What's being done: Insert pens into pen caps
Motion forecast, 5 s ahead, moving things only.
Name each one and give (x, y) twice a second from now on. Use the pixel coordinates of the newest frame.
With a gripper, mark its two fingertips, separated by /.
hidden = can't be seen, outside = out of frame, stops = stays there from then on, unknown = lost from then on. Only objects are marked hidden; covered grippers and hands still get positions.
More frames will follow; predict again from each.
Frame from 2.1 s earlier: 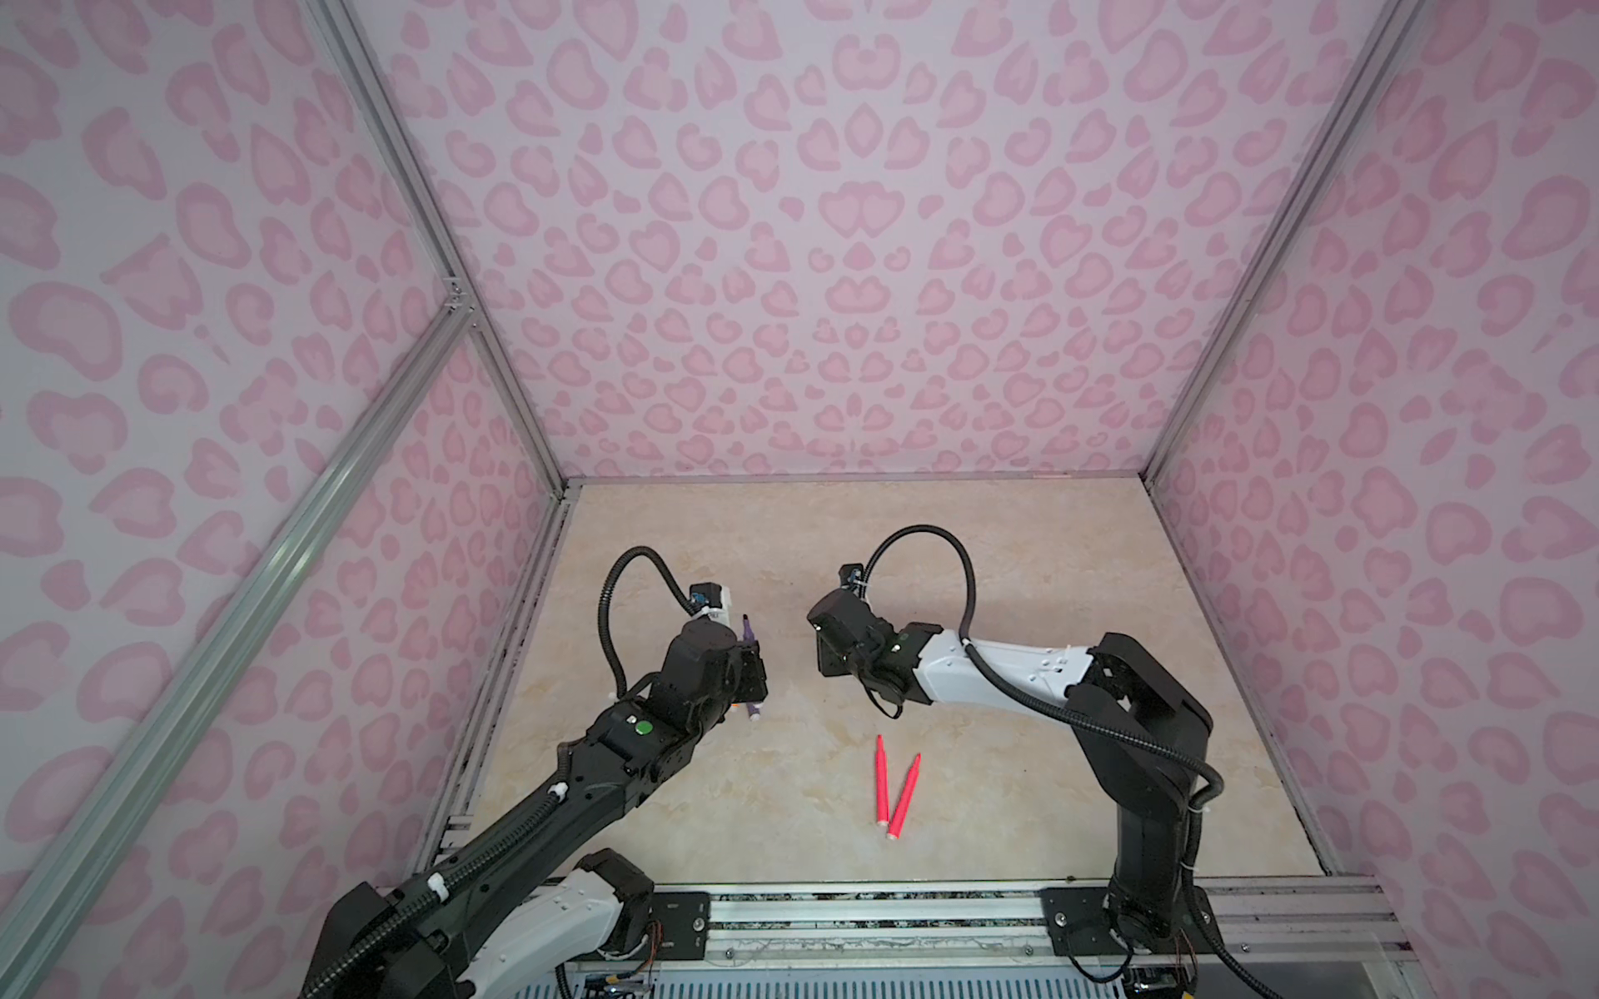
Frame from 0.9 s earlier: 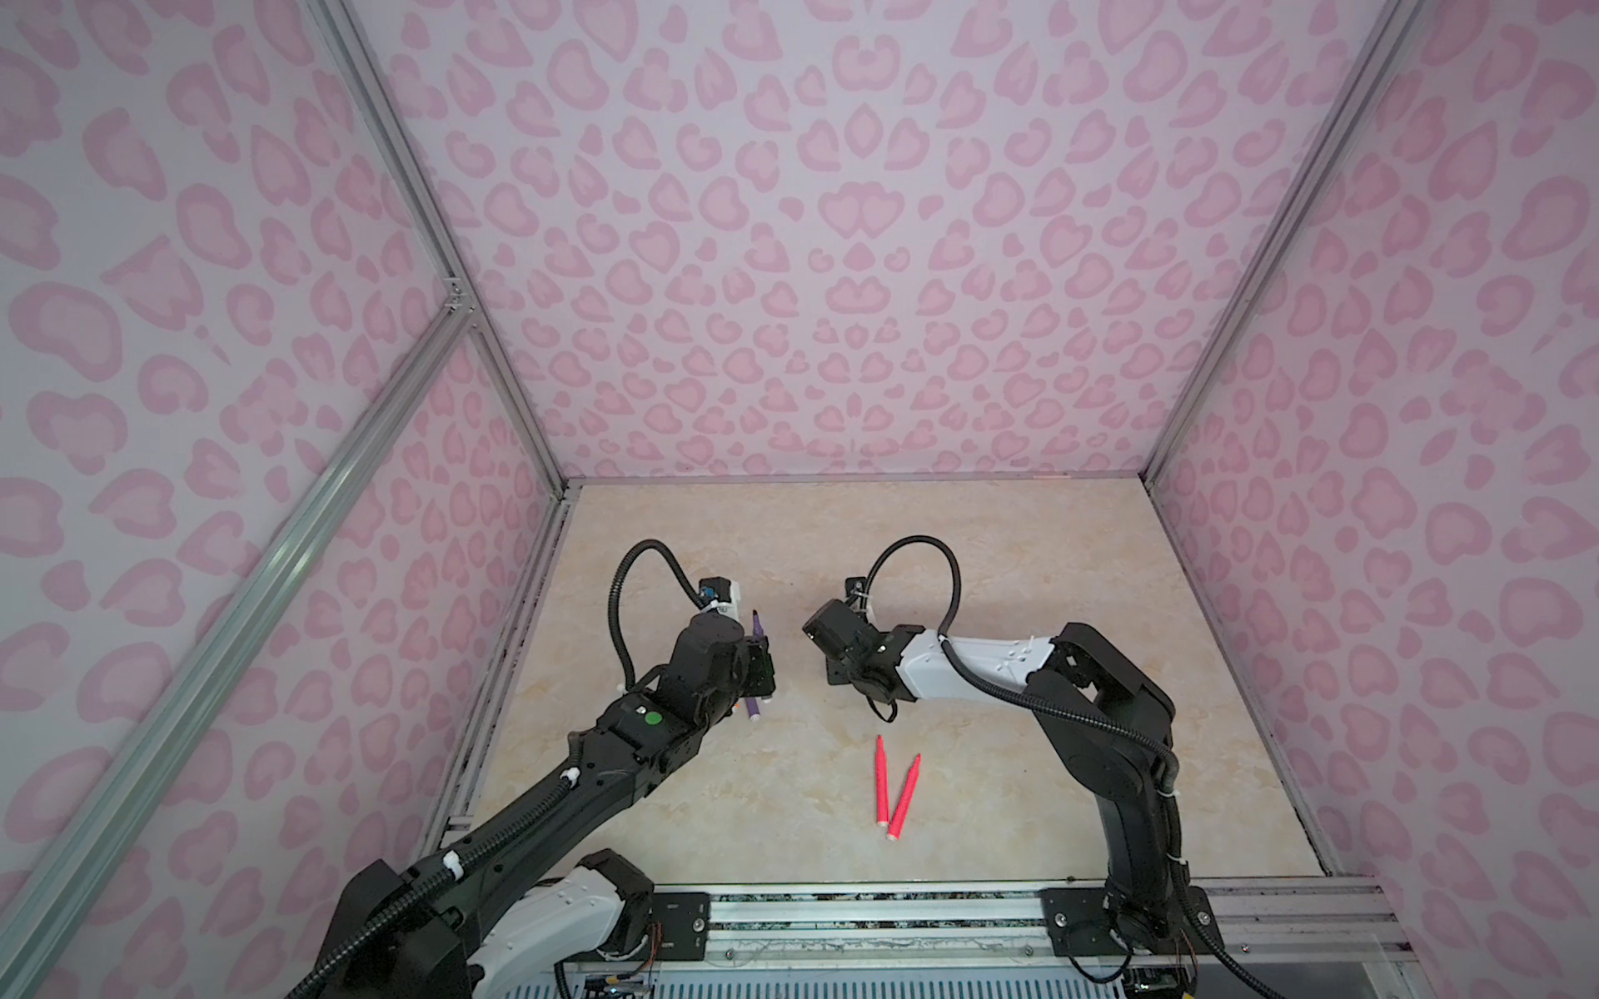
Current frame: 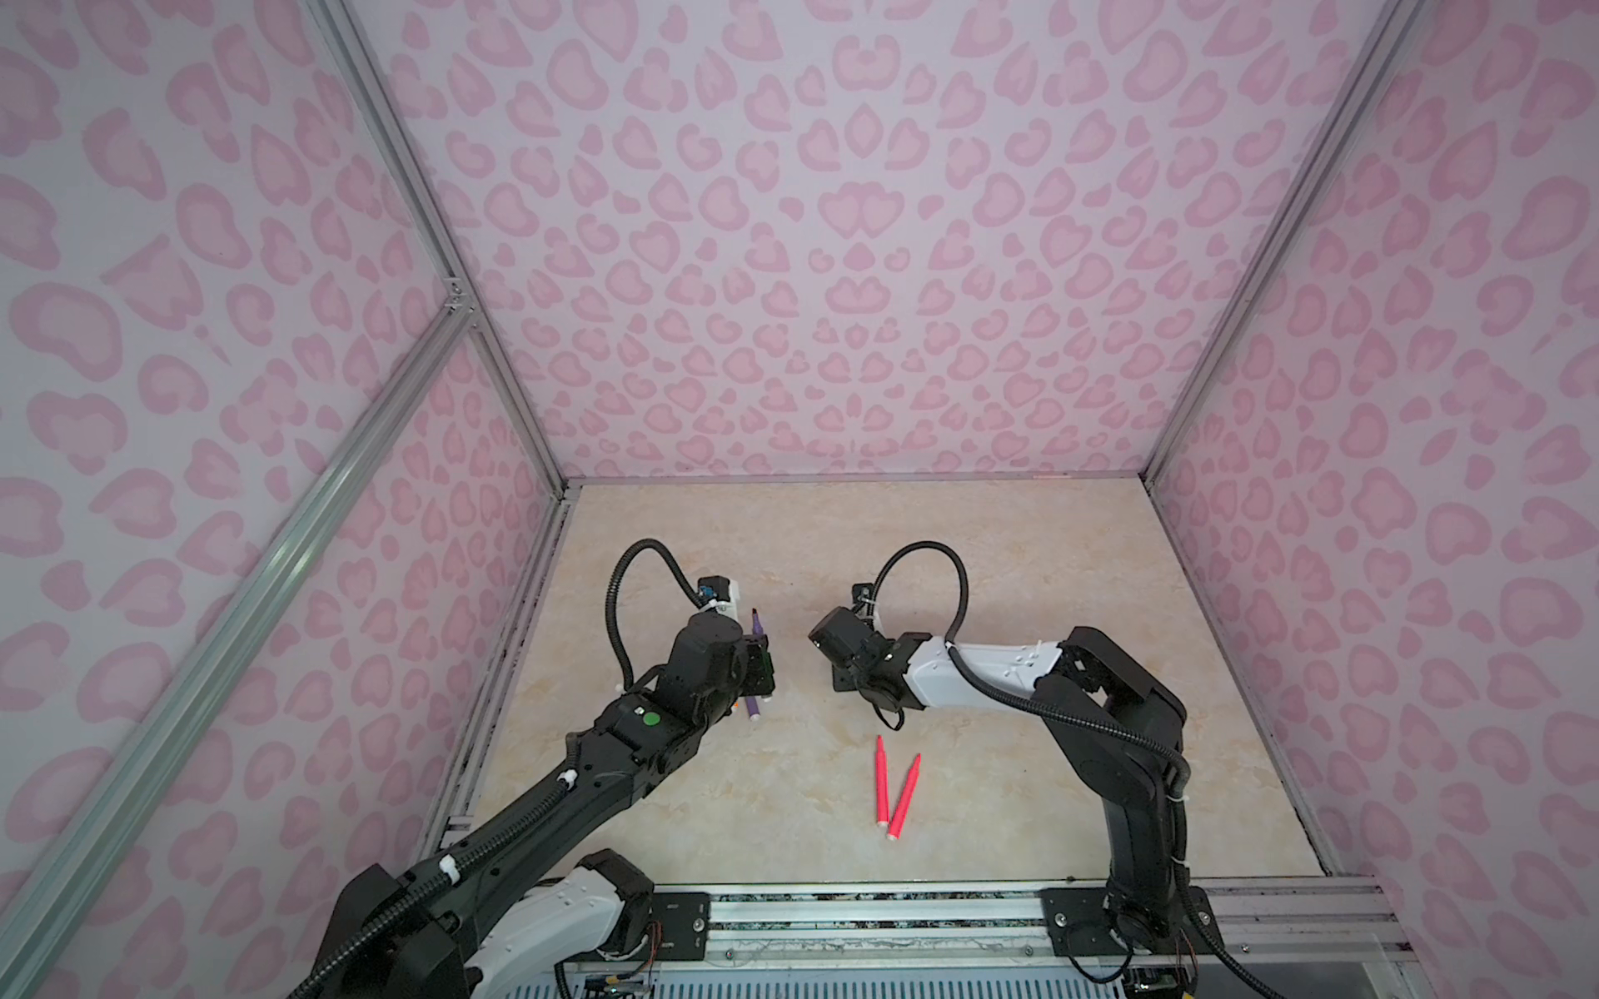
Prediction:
purple pen: (760, 652) (760, 652) (756, 652) (754, 651) (753, 650) (756, 652) (756, 652) (757, 652) (780, 658) (834, 680) (867, 696)
robot's left gripper: (756, 640)/(766, 639) (756, 641)/(765, 641) (754, 639)/(764, 639) (753, 638)/(763, 637) (752, 637)/(761, 636) (753, 639)/(762, 638) (754, 639)/(763, 638) (753, 638)/(763, 637) (769, 642)/(778, 642) (849, 670)/(857, 674) (876, 685)/(883, 690)
robot's right gripper: (846, 655)/(875, 654) (856, 653)/(885, 652) (850, 640)/(879, 640) (822, 627)/(853, 626) (830, 644)/(856, 642) (836, 646)/(856, 645) (839, 645)/(855, 645) (843, 644)/(851, 644) (864, 624)/(871, 624) (933, 604)/(941, 605) (946, 606)/(952, 607)

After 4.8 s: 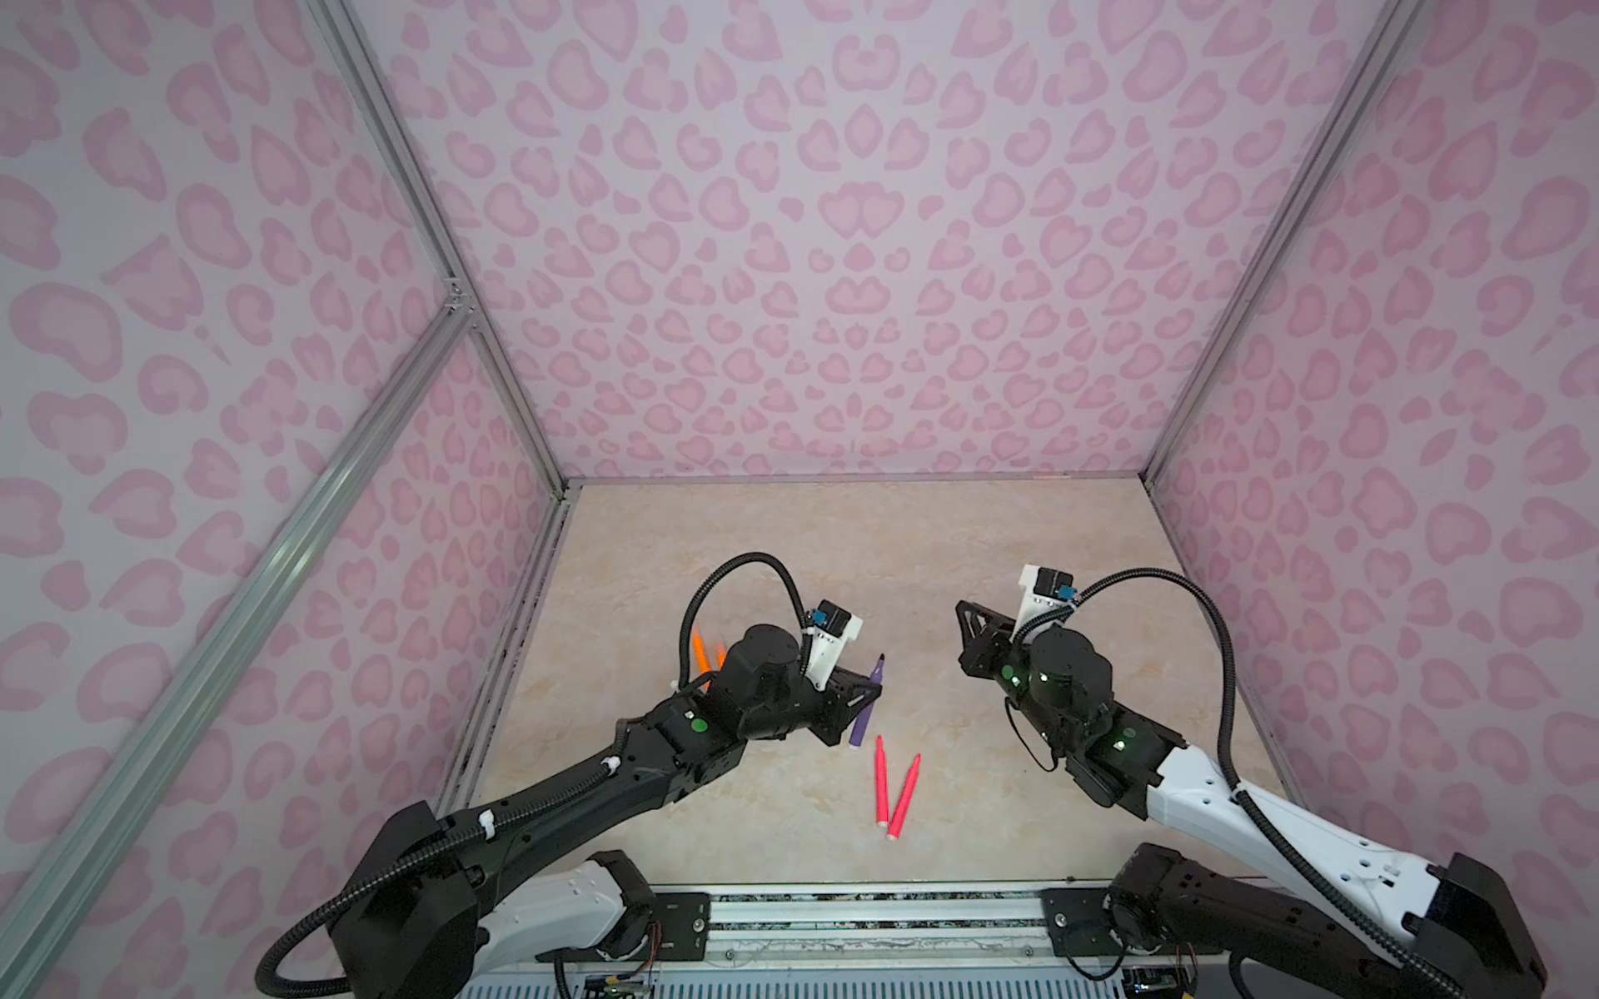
purple pen: (869, 699) (864, 692) (862, 689) (862, 689) (852, 684) (856, 684) (860, 684) (856, 687) (850, 691) (849, 698) (837, 704)
clear pen cap: (959, 607) (911, 614) (874, 622) (869, 619) (852, 619) (858, 619) (864, 619) (864, 625) (859, 635) (857, 646) (849, 654)
robot's left gripper: (873, 686)/(880, 691) (874, 680)/(881, 685) (866, 674)/(873, 678) (868, 675)/(875, 678) (855, 668)/(862, 671) (872, 678)/(879, 681) (869, 672)/(876, 676) (864, 668)/(872, 671) (852, 669)/(858, 671) (856, 675)/(862, 677) (841, 681)/(848, 683)
robot's right gripper: (959, 605)/(965, 607) (907, 612)/(912, 613) (873, 618)/(878, 618) (867, 616)/(871, 616) (851, 616)/(855, 616) (867, 611)/(872, 611) (871, 613)/(876, 613) (868, 620)/(872, 620) (855, 631)/(860, 631) (861, 642)/(866, 642) (849, 654)/(853, 654)

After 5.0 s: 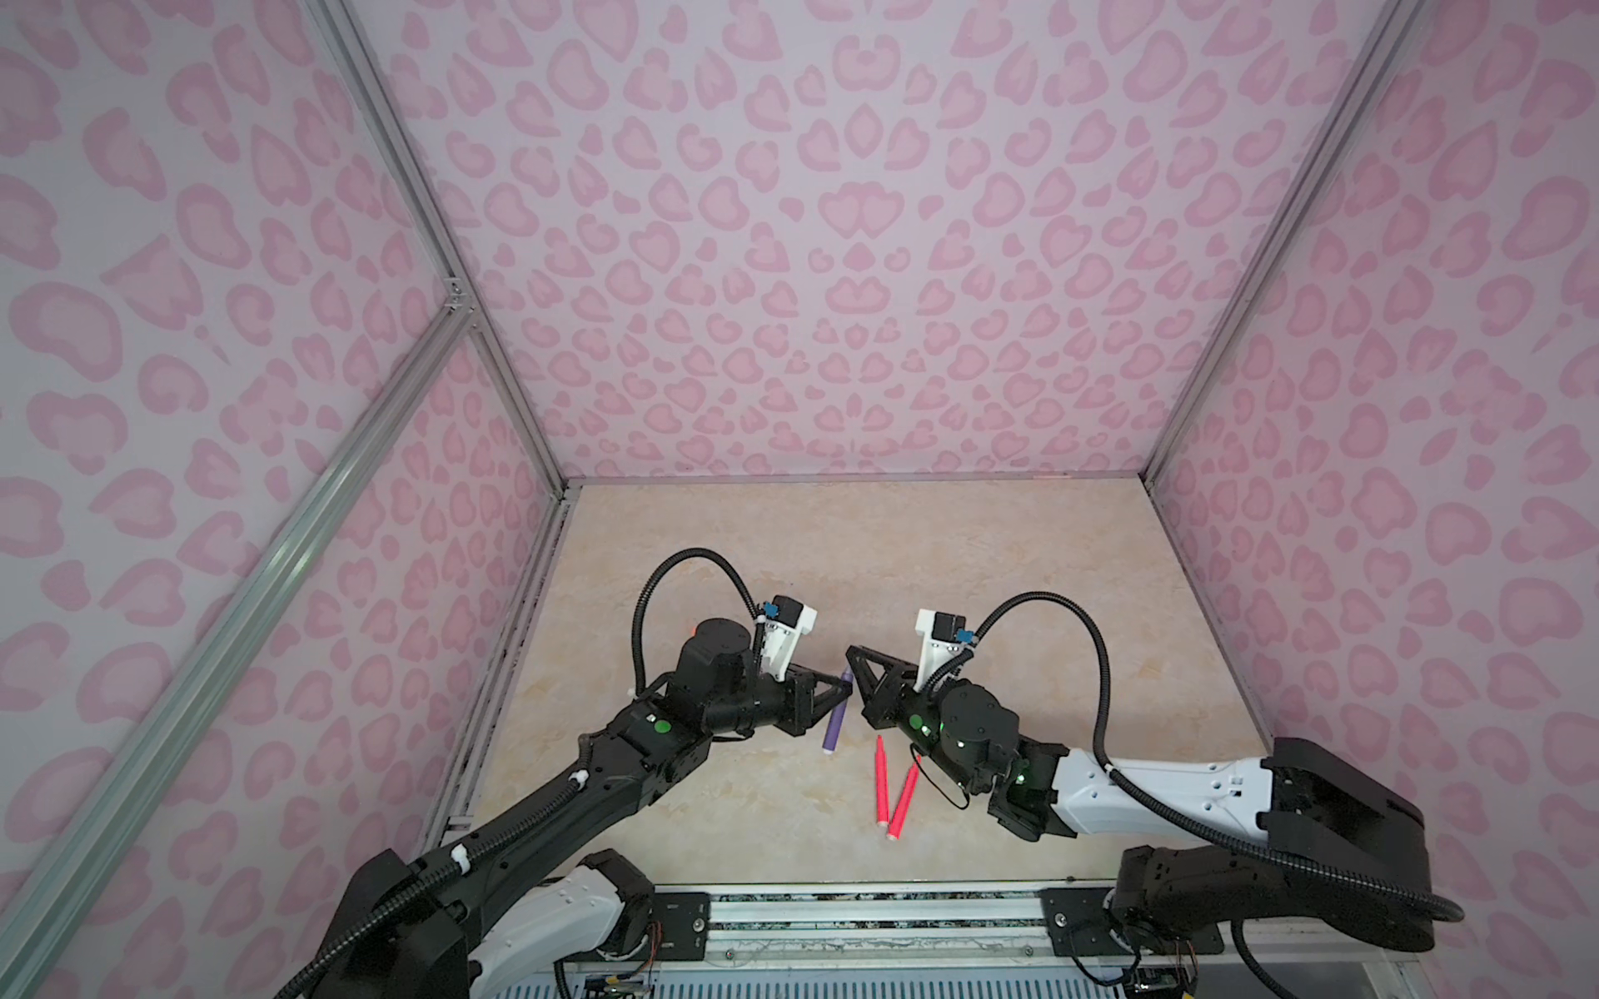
purple pen: (837, 704) (824, 714) (824, 674) (798, 669) (776, 678) (765, 686) stops
clear pen cap: (849, 654) (837, 667) (822, 629) hidden hidden hidden hidden (760, 654) stops
robot's left gripper: (841, 681)/(848, 683) (827, 689)/(835, 692) (824, 657)/(831, 658) (804, 646)/(813, 645) (770, 663)/(779, 662) (758, 677)/(766, 675) (756, 680)/(772, 677) (761, 661)/(790, 659) (830, 735)/(857, 740) (822, 720)/(856, 724) (768, 698)/(808, 698)
robot's right gripper: (849, 654)/(853, 654) (833, 665)/(838, 666) (827, 692)/(829, 692) (864, 665)/(890, 665) (901, 661)/(934, 666) (898, 665)/(932, 669) (899, 664)/(932, 668) (902, 662)/(936, 667) (965, 652)/(997, 662) (1009, 649)/(1041, 663) (1003, 622)/(1056, 645)

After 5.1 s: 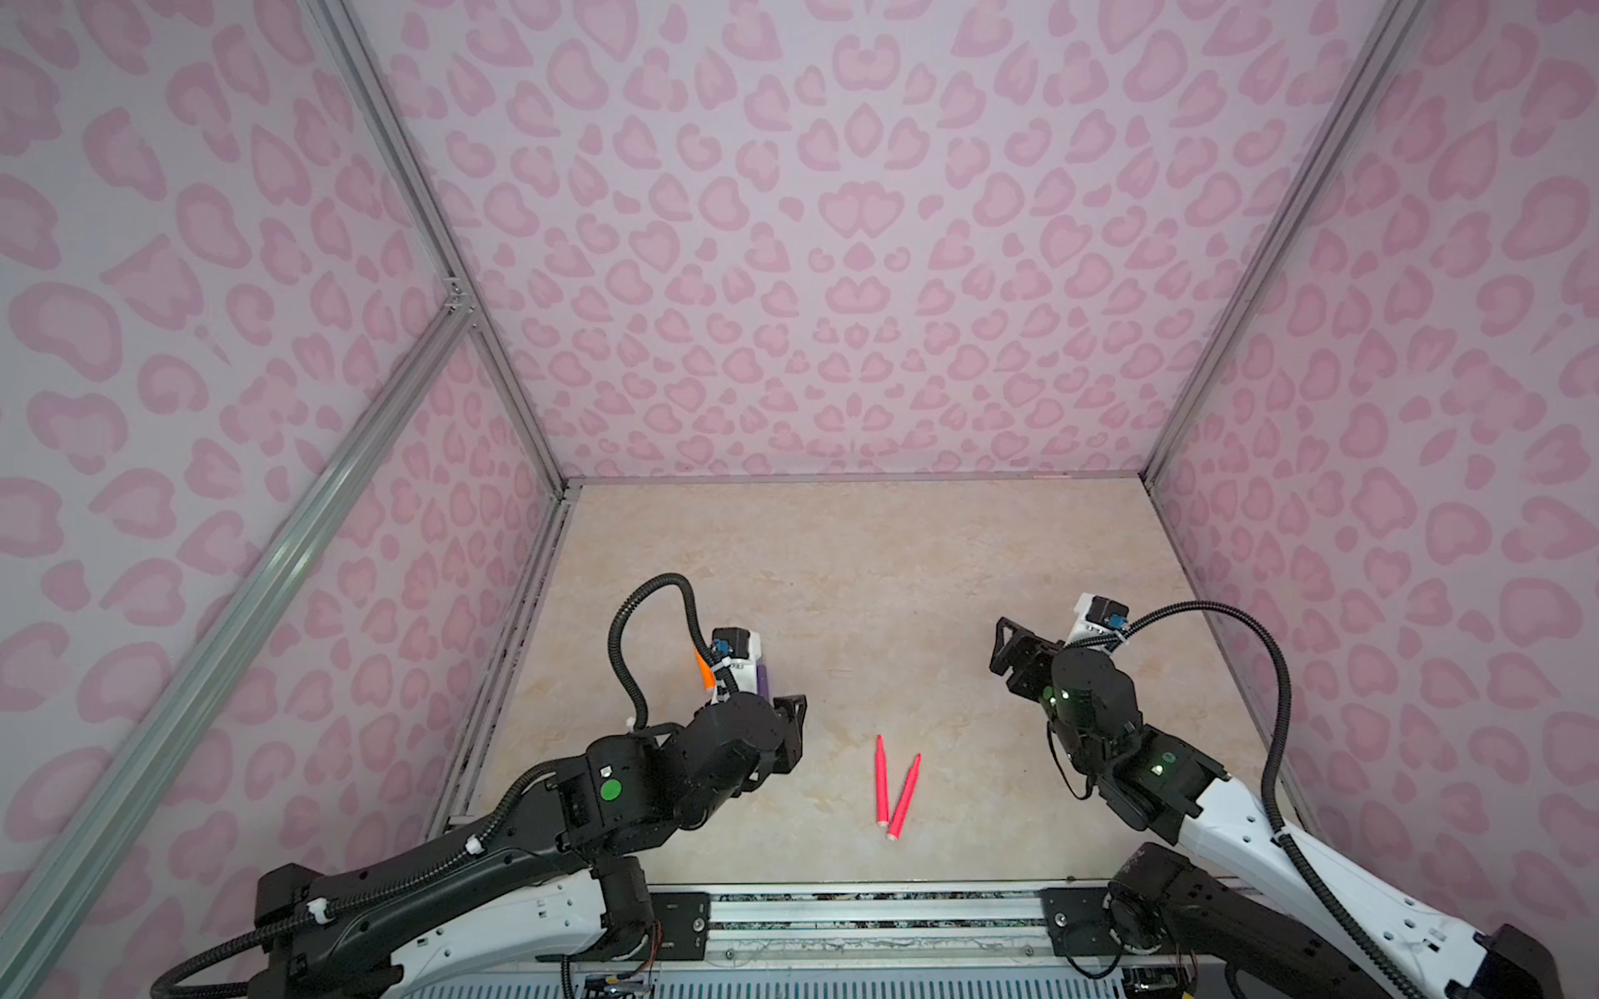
robot's left gripper: (767, 700)/(806, 701) (842, 753)/(873, 757) (874, 766)/(898, 771) (875, 767)/(894, 770) stops

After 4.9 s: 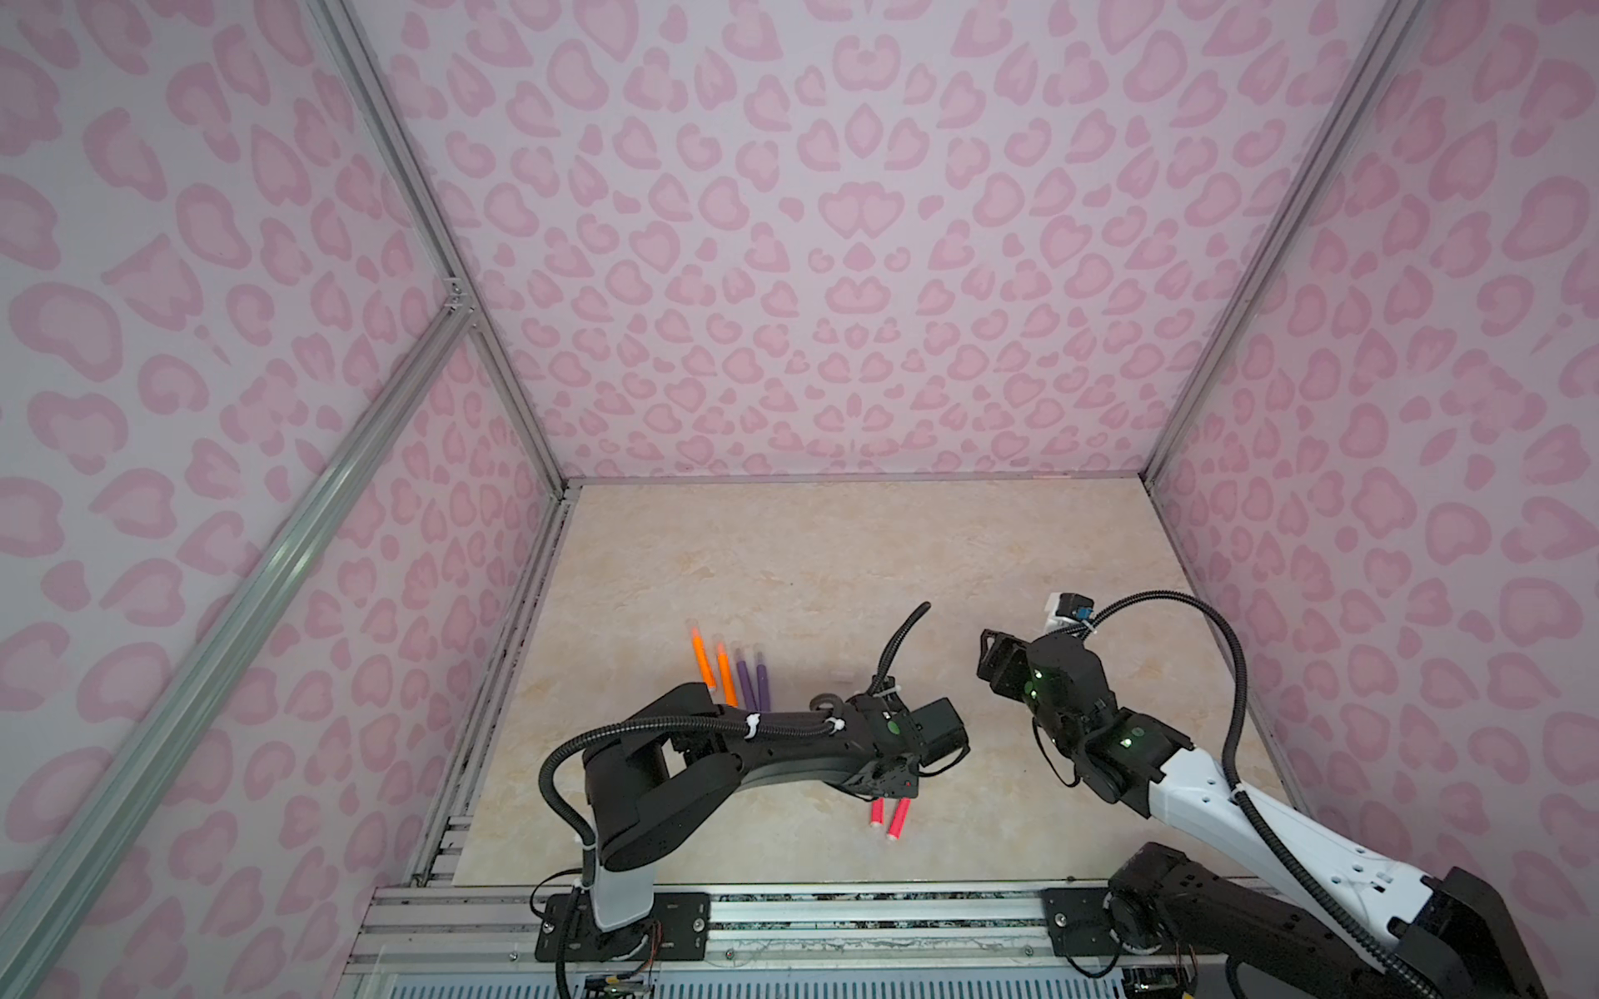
pink pen: (877, 782) (877, 782) (859, 764) (784, 695) (715, 651) stops
robot's left gripper: (868, 773)/(887, 775) (873, 769)/(889, 771) (877, 764)/(879, 764) (792, 617)/(800, 616) (707, 626)/(716, 624) stops
robot's right gripper: (985, 633)/(1031, 650) (986, 632)/(1032, 649) (985, 634)/(1032, 651) (966, 622)/(1012, 637) (849, 631)/(893, 633) (814, 651)/(861, 648) (814, 657)/(862, 653) (829, 670)/(875, 665) (842, 675)/(887, 671) (860, 671)/(901, 669) (850, 658)/(891, 660)

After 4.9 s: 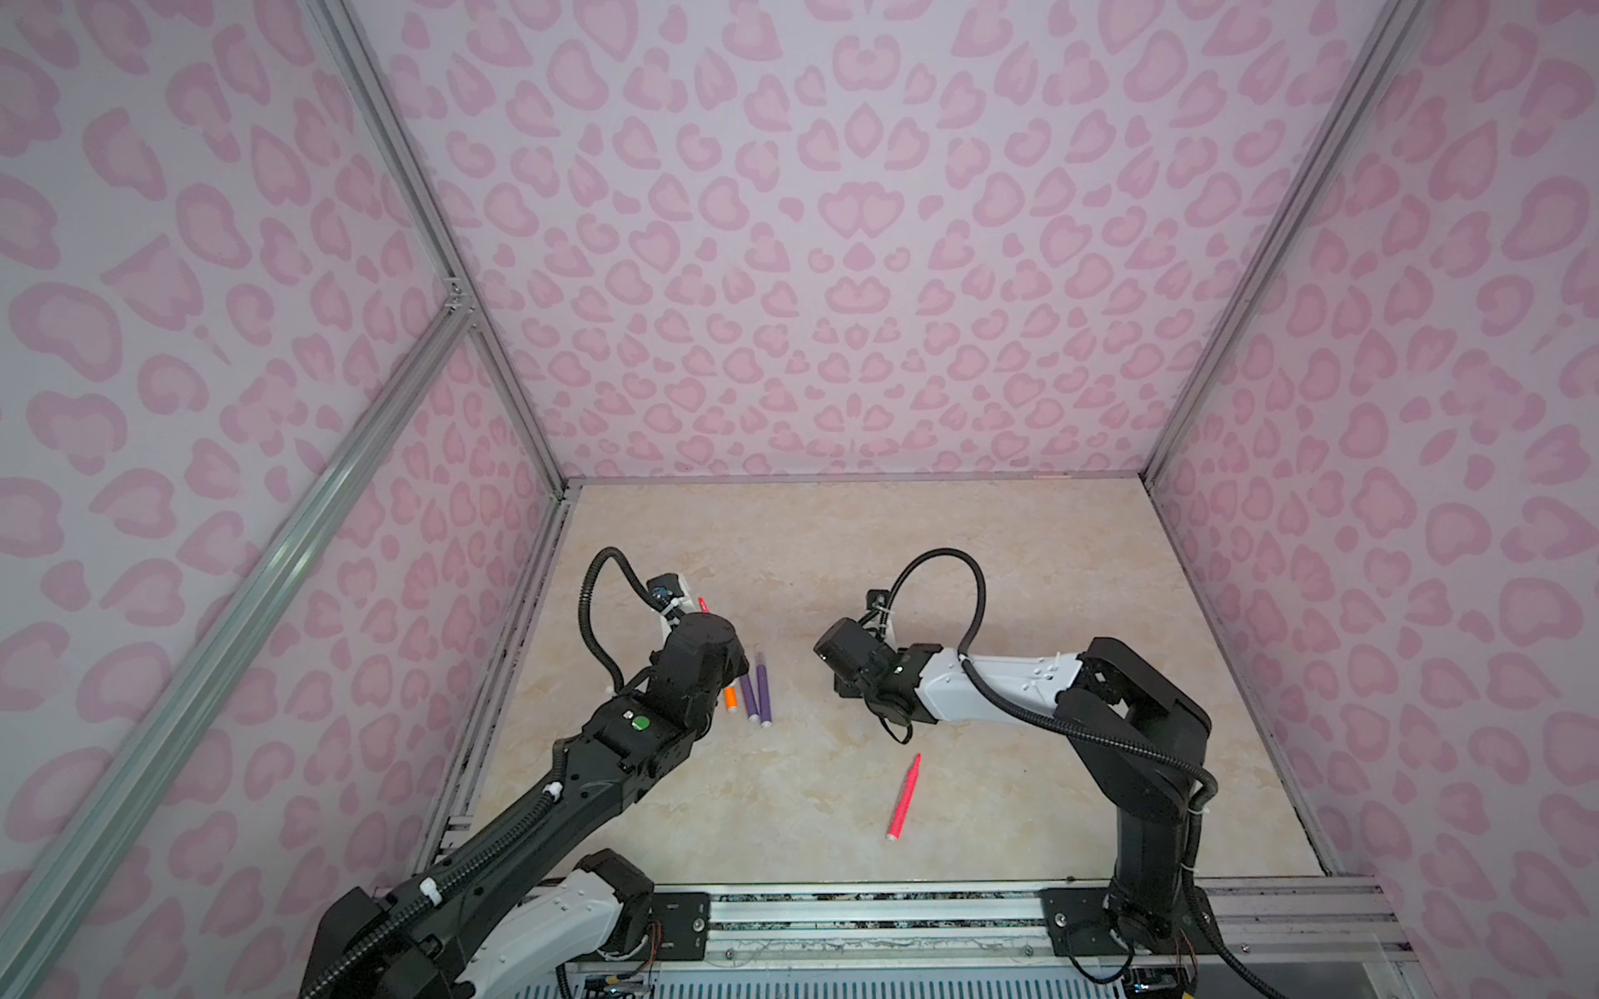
pink pen: (709, 644) (722, 642) (724, 642) (725, 642) (725, 642) (725, 642) (724, 642) (722, 642) (722, 640) (722, 639) (770, 643)
robot's left gripper: (708, 625)/(716, 622) (722, 624)/(730, 622) (724, 624)/(732, 622) (724, 624)/(732, 622) (724, 624)/(731, 621) (724, 623)/(732, 621) (723, 622)/(731, 620) (722, 621)/(730, 619) (722, 621)/(730, 618) (722, 620)/(730, 618) (752, 625)/(760, 624)
robot's right gripper: (848, 658)/(890, 660) (875, 665)/(904, 667) (860, 667)/(902, 671) (841, 678)/(880, 688) (839, 668)/(871, 678) (836, 662)/(869, 667) (832, 655)/(864, 656) (841, 661)/(862, 661) (840, 660)/(856, 660) (841, 662)/(849, 662) (867, 638)/(875, 639)

